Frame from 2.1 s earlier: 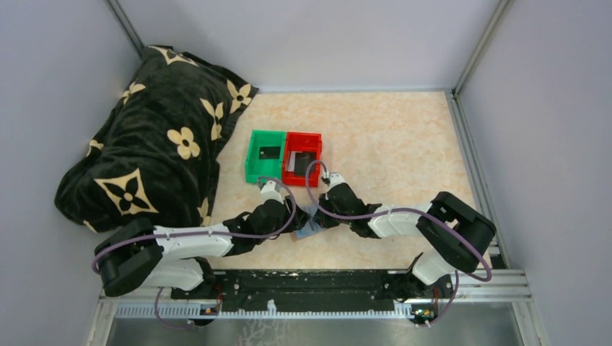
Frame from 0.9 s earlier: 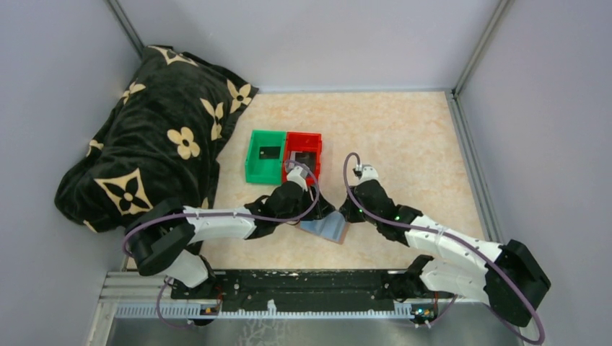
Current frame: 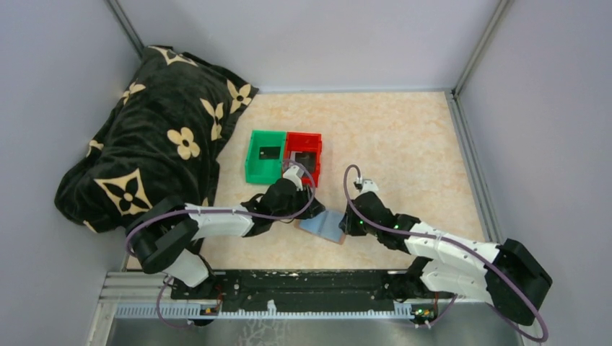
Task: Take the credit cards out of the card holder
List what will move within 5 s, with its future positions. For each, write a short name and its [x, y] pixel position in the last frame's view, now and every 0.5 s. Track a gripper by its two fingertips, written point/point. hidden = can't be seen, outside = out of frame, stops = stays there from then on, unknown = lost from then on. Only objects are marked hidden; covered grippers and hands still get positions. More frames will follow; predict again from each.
brown card holder with blue sleeves: [322, 224] [322, 223] [316, 222] [312, 221] [310, 222] [307, 222] [312, 216] [321, 215] stops
robot's left gripper: [320, 207]/[324, 208] [312, 212]/[312, 212] [308, 217]/[308, 217] [306, 220]/[306, 220] [300, 219]/[300, 219] [286, 210]/[292, 210] [291, 210]/[299, 210] [298, 210]/[298, 210] stops
robot's right gripper: [340, 224]/[343, 224] [334, 225]/[341, 225] [326, 220]/[333, 220] [318, 224]/[324, 223] [317, 221]/[322, 220] [314, 236]/[314, 236] [328, 232]/[328, 232] [328, 220]/[328, 220] [336, 214]/[341, 214] [337, 219]/[341, 219] [335, 220]/[339, 220]

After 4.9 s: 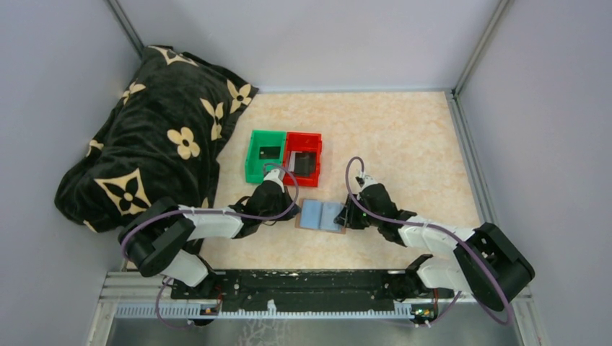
grey card with black stripe: hidden hidden [317, 216] [313, 217] [311, 217] [313, 217] [317, 216] [323, 212] [319, 208] [315, 204] [316, 201]
robot's left gripper: [300, 210]/[300, 210] [303, 209]/[303, 209] [303, 209]/[303, 209] [297, 213]/[297, 213] [301, 217]/[301, 217] [307, 217]/[307, 217] [309, 216]/[309, 216] [306, 215]/[309, 215] [300, 204]/[309, 207] [310, 208]/[314, 211] [311, 207]/[311, 207]
robot's right gripper: [335, 220]/[339, 220] [332, 217]/[336, 217] [313, 211]/[323, 210] [321, 216]/[329, 216] [319, 220]/[325, 220] [316, 220]/[322, 220] [322, 220]/[322, 220] [335, 213]/[335, 213] [329, 206]/[329, 206] [322, 205]/[322, 205] [322, 206]/[322, 206]

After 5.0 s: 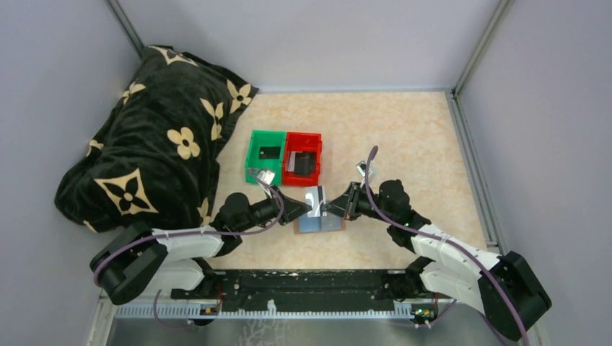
grey card with black stripe: [316, 201] [311, 181] [307, 161] [304, 154] [303, 161] stops
robot's left gripper: [311, 207]/[311, 207] [306, 183]/[306, 183] [300, 147]/[300, 147] [303, 156]/[303, 156] [299, 157]/[303, 156] [293, 143]/[295, 143] [297, 201]/[315, 201] [318, 208]/[329, 208] [319, 219]/[330, 219] stops
robot's right gripper: [322, 206]/[322, 206] [323, 207]/[331, 206] [323, 208]/[332, 208] [324, 208]/[333, 208] [325, 209]/[334, 209] [332, 213]/[332, 213] [336, 213]/[336, 213] [341, 216]/[341, 216] [341, 219]/[341, 219] stops

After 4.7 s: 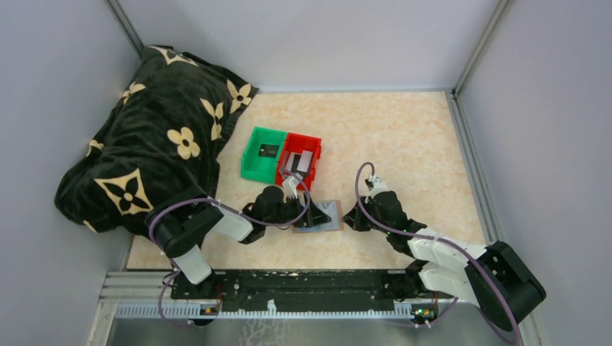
white patterned card: [329, 216] [329, 216] [329, 216] [329, 216] [329, 216] [327, 215] [326, 214] [326, 213] [325, 214] [319, 215] [312, 215]
robot's left gripper: [320, 218]/[330, 219] [320, 218]/[331, 219] [321, 218]/[331, 219] [321, 219]/[331, 219] [321, 219]/[331, 219] [319, 220]/[328, 219] [320, 216]/[328, 215] [324, 216]/[331, 214] [327, 217]/[332, 216] [319, 217]/[323, 215] [315, 219]/[317, 218]

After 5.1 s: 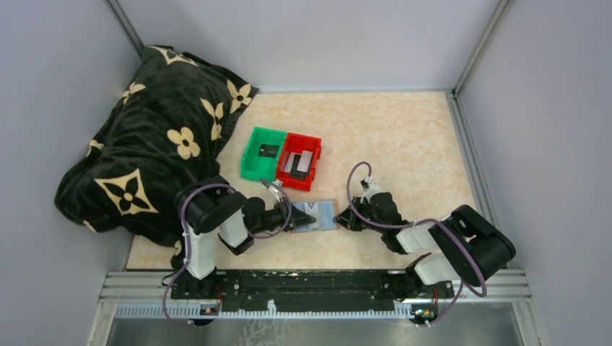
white patterned card: [310, 215] [311, 211] [312, 206] [317, 212] [322, 210] [325, 209] [318, 171] [309, 148] [299, 154] [298, 157] [297, 160]
robot's left gripper: [314, 219]/[315, 218] [310, 217]/[310, 217] [307, 208]/[307, 208] [315, 217]/[315, 217] [320, 217]/[320, 217] [323, 215]/[323, 215] [301, 206]/[306, 208] [272, 192]/[287, 194] [264, 196]/[281, 197] stops
robot's right gripper: [334, 219]/[334, 219] [334, 219]/[334, 219] [329, 220]/[330, 219] [326, 208]/[330, 205] [328, 210]/[330, 209] [328, 209]/[328, 209] [329, 170]/[329, 170] [308, 144]/[308, 144] [298, 156]/[298, 156] stops

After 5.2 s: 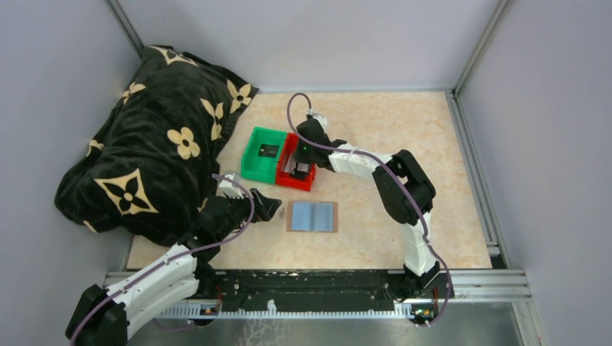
robot's left gripper: [261, 200]/[279, 200] [266, 204]/[283, 204] [296, 205]/[296, 205] [297, 214]/[297, 214] [296, 218]/[296, 218] [297, 217]/[297, 217] [297, 217]/[297, 217] [298, 217]/[298, 217] [298, 217]/[298, 217] [292, 219]/[292, 219] [291, 219]/[291, 219]
robot's right gripper: [293, 157]/[295, 157] [299, 143]/[302, 143] [338, 202]/[338, 202] [335, 214]/[335, 214] [327, 217]/[330, 217] [322, 218]/[325, 218] [313, 216]/[316, 216] [309, 211]/[312, 212] [309, 204]/[311, 204] [312, 210]/[318, 210] [319, 217]/[325, 217]

